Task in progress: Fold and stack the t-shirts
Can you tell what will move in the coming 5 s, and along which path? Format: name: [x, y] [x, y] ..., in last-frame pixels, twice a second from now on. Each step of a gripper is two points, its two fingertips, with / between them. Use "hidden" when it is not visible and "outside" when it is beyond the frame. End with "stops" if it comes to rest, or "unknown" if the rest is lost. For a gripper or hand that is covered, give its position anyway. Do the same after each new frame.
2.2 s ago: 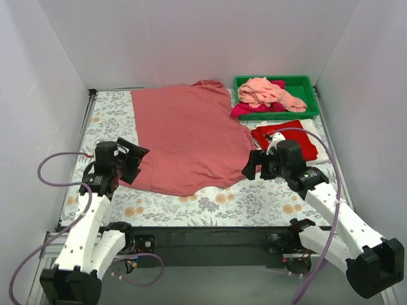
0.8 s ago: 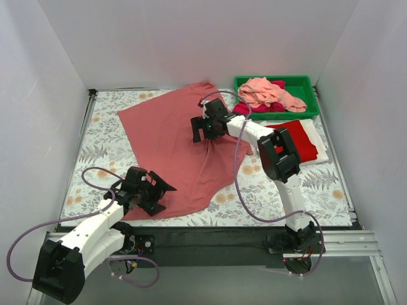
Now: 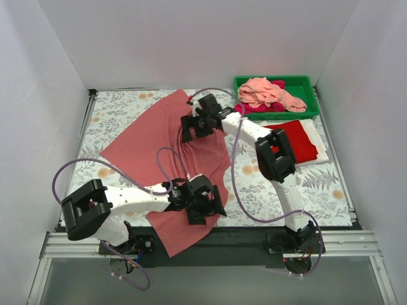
dusty red t-shirt: [176, 165] [177, 165] [177, 165] [177, 165] [180, 164] [188, 160] [189, 158] [189, 158] [188, 150] [186, 145] [186, 145]
robot's left gripper: [206, 222]/[226, 214] [215, 198]/[236, 192] [166, 181]/[186, 169] [149, 166]/[166, 152] [153, 171]/[167, 156] [165, 186]/[179, 171] [157, 180]/[172, 164] [143, 193]/[157, 175] [149, 176]/[163, 160] [143, 174]/[155, 155] [130, 208]/[139, 188]
robot's right gripper: [183, 141]/[198, 136] [239, 127]/[259, 124] [224, 181]/[239, 179] [194, 190]/[212, 185] [203, 170]/[221, 169] [218, 139]/[236, 139] [221, 142]/[240, 140] [221, 180]/[240, 176] [223, 155]/[242, 154] [227, 151]/[246, 151] [236, 172]/[254, 171]

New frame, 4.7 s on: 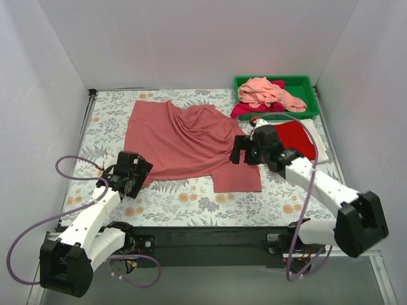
dusty red t-shirt: [186, 145] [186, 145] [186, 145] [186, 145] [186, 145] [186, 145] [186, 145] [189, 140] [176, 135] [182, 159] [187, 177]
robot's left gripper: [139, 188]/[150, 168] [127, 207]/[136, 188] [126, 196]/[130, 188] [129, 190]/[130, 189] [132, 184]/[133, 182] [135, 177]/[136, 176] [136, 178]/[136, 177] [133, 164]/[134, 163] [99, 108]/[100, 107] [12, 92]/[13, 91] [8, 93]/[9, 92]
robot's right gripper: [231, 157]/[250, 157] [236, 172]/[254, 171] [236, 174]/[254, 173] [241, 175]/[260, 176] [248, 185]/[266, 187] [253, 187]/[266, 189] [253, 186]/[256, 186] [252, 172]/[252, 172] [275, 111]/[275, 111] [347, 83]/[347, 83] [346, 62]/[346, 62]

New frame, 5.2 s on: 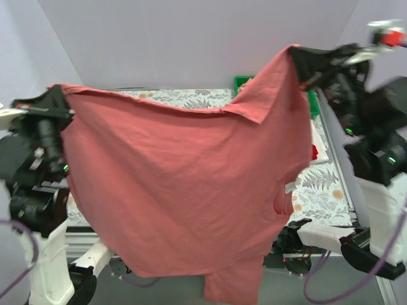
dusty red t-shirt: [188, 181] [195, 194] [193, 189] [193, 191] [195, 200] [196, 203] [196, 203] [195, 202] [191, 189] [190, 181] [189, 180]
robot's left gripper: [56, 84]/[57, 83] [123, 137]/[124, 136] [124, 130]/[125, 129] [119, 132]/[119, 131] [116, 145]/[116, 144] [117, 159]/[118, 158] [114, 167]/[125, 147] [129, 168]/[141, 150] [127, 149]/[139, 133] [122, 150]/[136, 134] [118, 186]/[128, 166]
robot's right gripper: [289, 46]/[289, 46] [241, 104]/[241, 104] [236, 106]/[236, 106] [246, 121]/[246, 121] [252, 148]/[252, 148] [254, 183]/[254, 183] [250, 178]/[262, 179] [234, 160]/[252, 161] [228, 143]/[245, 144] [229, 135]/[247, 134] [234, 161]/[253, 159]

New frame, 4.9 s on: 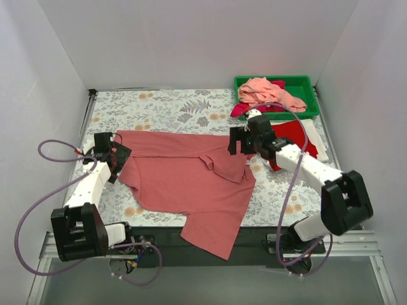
dusty red t-shirt: [189, 180] [189, 180] [189, 180] [188, 180] [187, 180] [187, 180] [187, 179] [186, 177] [183, 170] [182, 165] [181, 161]
robot's left gripper: [116, 175]/[127, 155] [121, 190]/[127, 175] [119, 181]/[121, 175] [118, 182]/[118, 181] [101, 186]/[101, 184] [95, 187]/[95, 186] [99, 189]/[99, 188] [100, 187]/[100, 186] [102, 181]/[102, 180] [102, 170]/[102, 169] [100, 160]/[101, 159]
robot's right gripper: [230, 148]/[248, 146] [239, 168]/[257, 167] [239, 169]/[258, 168] [239, 173]/[258, 172] [221, 213]/[234, 200] [225, 259]/[229, 241] [224, 259]/[228, 245] [226, 245]/[226, 245] [224, 203]/[224, 203] [224, 169]/[224, 169] [231, 150]/[231, 150]

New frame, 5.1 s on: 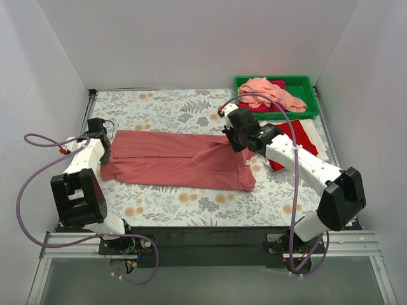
dusty red t-shirt: [181, 160] [181, 159] [181, 159] [179, 158] [176, 156] [182, 163] [184, 171] [183, 172] [183, 170] [197, 157] [197, 157]
robot's left gripper: [102, 162]/[102, 161] [101, 166]/[102, 160] [105, 158]/[111, 138] [132, 160]/[141, 141] [135, 171]/[143, 151] [171, 207]/[181, 190] [175, 199]/[191, 184] [164, 195]/[185, 186] [178, 197]/[198, 189] [197, 187]/[215, 179] [166, 211]/[185, 198]
robot's right gripper: [234, 144]/[234, 144] [231, 135]/[233, 134] [223, 143]/[241, 136] [223, 168]/[241, 168] [199, 126]/[215, 124] [194, 117]/[209, 114] [195, 110]/[211, 106] [185, 149]/[201, 145] [191, 133]/[207, 131] [195, 116]/[209, 115] [199, 139]/[216, 131]

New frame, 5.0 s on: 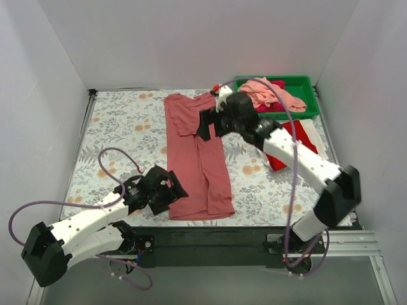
dusty red t-shirt: [197, 157] [197, 157] [197, 157] [197, 157] [197, 157] [197, 158] [196, 158] [196, 160] [195, 155] [195, 145] [195, 141]
robot's left gripper: [169, 207]/[188, 195] [170, 216]/[178, 209] [175, 214]/[177, 213] [176, 214]/[177, 213] [176, 214]/[177, 213] [174, 215]/[176, 214] [174, 215]/[176, 214] [174, 218]/[175, 217] [182, 195]/[183, 193] [179, 160]/[181, 159] [176, 149]/[178, 148]
robot's right gripper: [198, 132]/[216, 125] [206, 213]/[216, 207] [206, 208]/[210, 206] [208, 213]/[208, 213] [201, 220]/[207, 216] [223, 208]/[232, 205] [229, 215]/[232, 214] [228, 224]/[228, 224] [221, 186]/[221, 186] [217, 152]/[217, 152] [216, 139]/[216, 139]

